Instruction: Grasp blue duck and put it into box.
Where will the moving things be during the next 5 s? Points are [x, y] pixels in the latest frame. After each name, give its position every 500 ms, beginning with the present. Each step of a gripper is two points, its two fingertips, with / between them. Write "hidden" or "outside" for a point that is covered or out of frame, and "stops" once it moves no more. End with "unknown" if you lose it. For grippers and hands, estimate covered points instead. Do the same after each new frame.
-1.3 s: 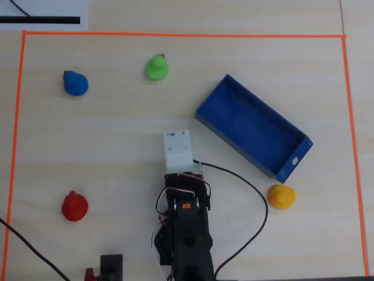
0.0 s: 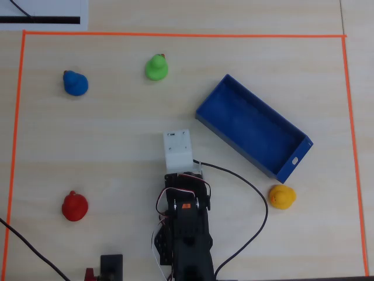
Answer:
gripper: [183, 175]/[179, 175] [183, 175]/[179, 175] [183, 175]/[177, 175] [180, 170]/[180, 170] [102, 79]/[92, 82] [97, 78]/[65, 91] [85, 73]/[49, 87] [93, 71]/[58, 82] [87, 72]/[78, 76] [118, 42]/[111, 43] [272, 100]/[266, 97]

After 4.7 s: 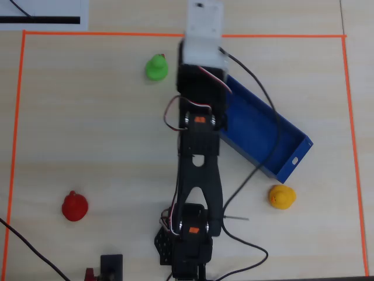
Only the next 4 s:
gripper: [188, 34]/[181, 33] [268, 113]/[263, 109] [260, 134]/[252, 130] [261, 123]/[244, 115] [174, 133]/[174, 133] [182, 171]/[182, 171] [183, 176]/[183, 176] [182, 175]/[181, 176] unknown

